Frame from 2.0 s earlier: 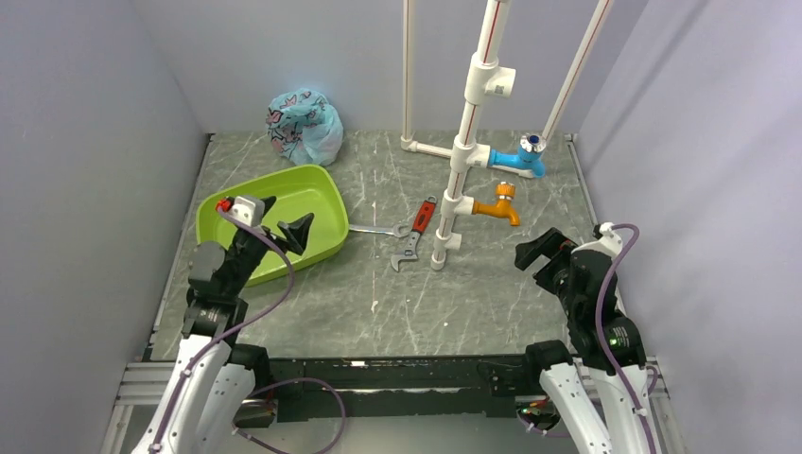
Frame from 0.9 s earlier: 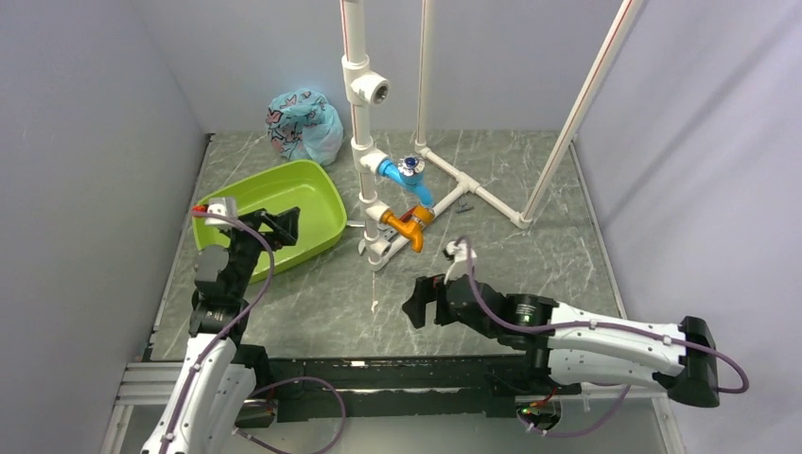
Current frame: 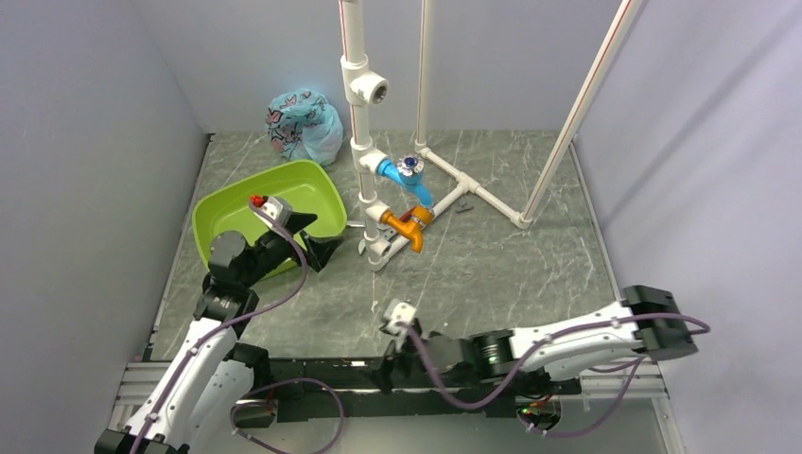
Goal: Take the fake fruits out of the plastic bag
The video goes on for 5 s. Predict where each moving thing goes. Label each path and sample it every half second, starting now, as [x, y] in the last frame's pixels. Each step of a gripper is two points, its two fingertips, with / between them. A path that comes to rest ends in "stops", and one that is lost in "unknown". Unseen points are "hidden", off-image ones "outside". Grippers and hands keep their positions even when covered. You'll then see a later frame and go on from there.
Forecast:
green plastic tub: [269, 219] [269, 219] [269, 219] [273, 223] [275, 228] [275, 231] stops
robot's left gripper: [315, 216]/[341, 237] [275, 216]/[311, 220] [295, 241]/[325, 238] [294, 258]/[323, 245] [263, 281]/[290, 259] [271, 259]/[297, 241] [288, 272]/[317, 258] [272, 276]/[301, 260] [285, 182]/[311, 167] [282, 111]/[304, 94] [288, 116]/[309, 99]
robot's right gripper: [358, 367]/[379, 328] [308, 354]/[339, 320] [340, 348]/[369, 316] [366, 340]/[397, 312] [372, 338]/[402, 310] [358, 340]/[388, 309] [376, 315]/[407, 291] [396, 307]/[427, 285] [406, 302]/[437, 284] [421, 292]/[453, 279] [431, 288]/[464, 277]

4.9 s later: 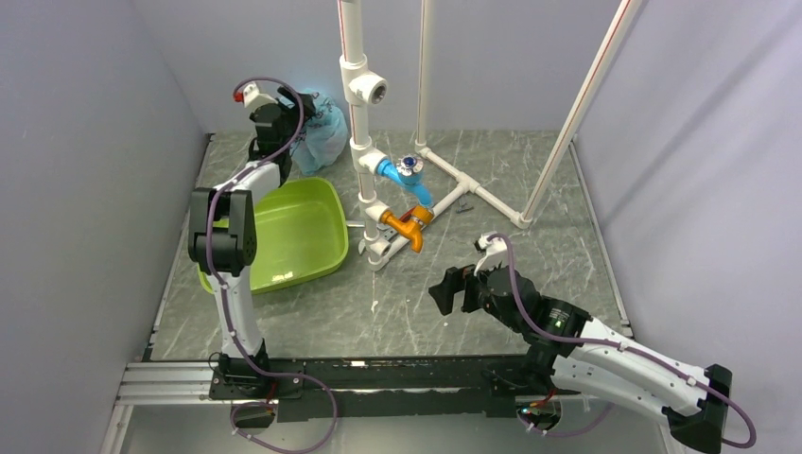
light blue printed plastic bag: [313, 132] [310, 130] [314, 132] [318, 130] [300, 124] [315, 140] [318, 143] [318, 143] [325, 139] [363, 146] [388, 168]
robot's left gripper: [289, 111]/[308, 96] [271, 119]/[295, 103] [294, 108]/[308, 93] [316, 109]/[316, 108] [296, 46]/[296, 46] outside [320, 137]/[348, 137] [326, 153]/[358, 160] [348, 136]/[348, 136] [366, 121]/[366, 121] [386, 151]/[389, 152]
robot's right gripper: [431, 288]/[463, 277] [432, 288]/[464, 276] [434, 283]/[466, 272] [435, 282]/[467, 270] [435, 282]/[467, 271] [435, 280]/[467, 269] [436, 279]/[469, 268] [443, 272]/[477, 263] [446, 269]/[481, 260] [447, 264]/[482, 259] [454, 243]/[486, 248]

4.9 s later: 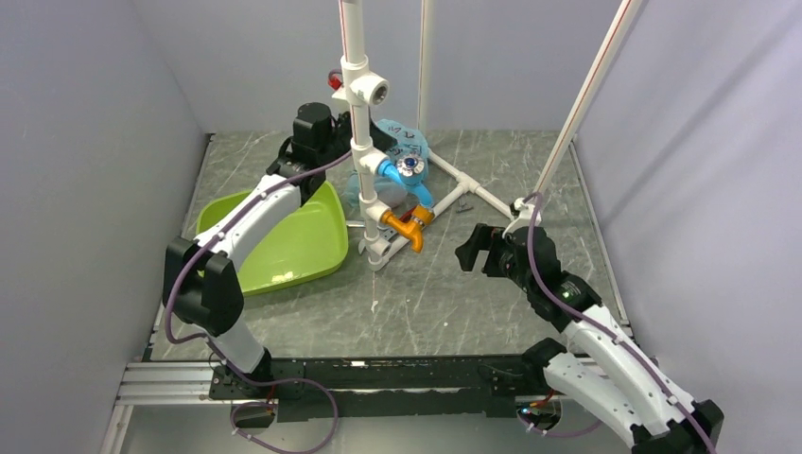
light blue printed plastic bag: [388, 168] [388, 169] [388, 169] [388, 169] [425, 158] [439, 234] [434, 256] [431, 265] [435, 267] [432, 270] [423, 277]
robot's left gripper: [395, 140]/[395, 140] [314, 178]/[343, 180] [300, 190]/[323, 184] [298, 169]/[321, 163] [313, 177]/[332, 172] [323, 183]/[342, 179] [326, 241]/[346, 243] [383, 298]/[406, 315] [409, 286]/[439, 311] stops
robot's right gripper: [458, 250]/[491, 253] [428, 212]/[454, 219] [400, 167]/[425, 176] [394, 173]/[402, 175] [419, 154]/[420, 154] [447, 223]/[447, 223] [438, 257]/[439, 257] [434, 268]/[435, 268] [431, 280]/[450, 278] [448, 277]/[457, 275] [425, 288]/[425, 288]

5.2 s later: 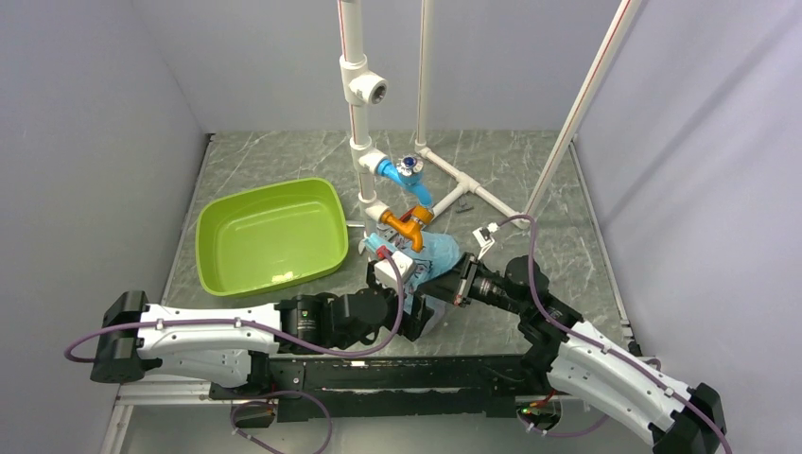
light blue printed plastic bag: [419, 280] [409, 291] [407, 296] [408, 296] [408, 298] [409, 296] [414, 293] [407, 297] stops
robot's left gripper: [404, 289]/[432, 310] [407, 297]/[407, 297] [392, 303]/[392, 303] [397, 304]/[397, 304] [401, 306]/[401, 306] [403, 305]/[403, 305] [390, 303]/[390, 303] [370, 284]/[398, 301] [386, 280]/[412, 297] [389, 291]/[389, 291] [391, 290]/[391, 290]
robot's right gripper: [418, 286]/[418, 287] [415, 286]/[419, 286] [430, 272]/[449, 263] [432, 282]/[446, 279] [418, 287]/[434, 289] [425, 281]/[433, 283] [447, 265]/[447, 265] [430, 275]/[431, 275] [427, 276]/[428, 276] [440, 269]/[440, 269] [443, 275]/[469, 270]

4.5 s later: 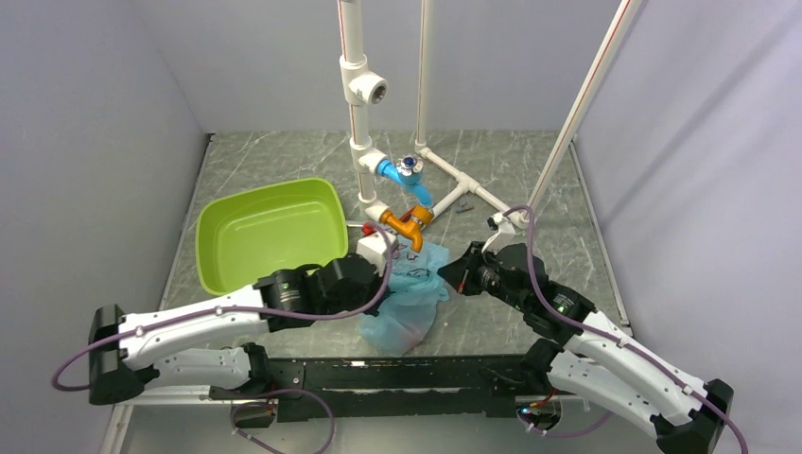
robot's left gripper: [389, 291]/[389, 291] [391, 290]/[391, 290] [402, 287]/[402, 287] [398, 290]/[398, 290] [364, 290]/[383, 303] [386, 272]/[403, 290] [387, 282]/[387, 282] [358, 271]/[358, 271] [356, 275]/[356, 275] [364, 280]/[364, 280] [357, 274]/[357, 274]
robot's right gripper: [441, 269]/[441, 269] [443, 276]/[469, 271] [431, 284]/[453, 293] [449, 275]/[449, 276] [434, 279]/[434, 278] [426, 282]/[426, 282] [433, 276]/[434, 275] [462, 268]/[463, 268] [435, 290]/[457, 286] [418, 306]/[436, 300] [434, 265]/[434, 265]

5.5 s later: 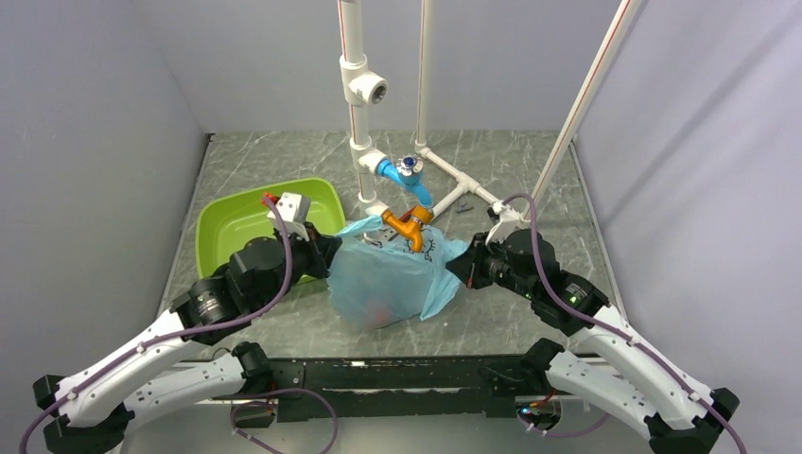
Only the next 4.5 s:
light blue printed plastic bag: [391, 275] [391, 295] [396, 296] [391, 292] [380, 293] [382, 291] [391, 295] [399, 299] [401, 302] [400, 309]
robot's left gripper: [339, 239]/[339, 239] [342, 280]/[342, 280] [351, 282]/[351, 282] [343, 283]/[360, 293] [331, 252]/[364, 259] [342, 263]/[345, 264] [355, 268]/[355, 268] [379, 281]/[379, 281] [381, 289]/[381, 289] [358, 288]/[373, 300]
robot's right gripper: [448, 264]/[449, 264] [425, 315]/[441, 309] [431, 312]/[451, 300] [428, 294]/[428, 294] [423, 285]/[423, 284] [427, 281]/[432, 279] [443, 275]/[466, 261] [410, 306]/[417, 296] [396, 304]/[399, 300] [385, 335]/[393, 329]

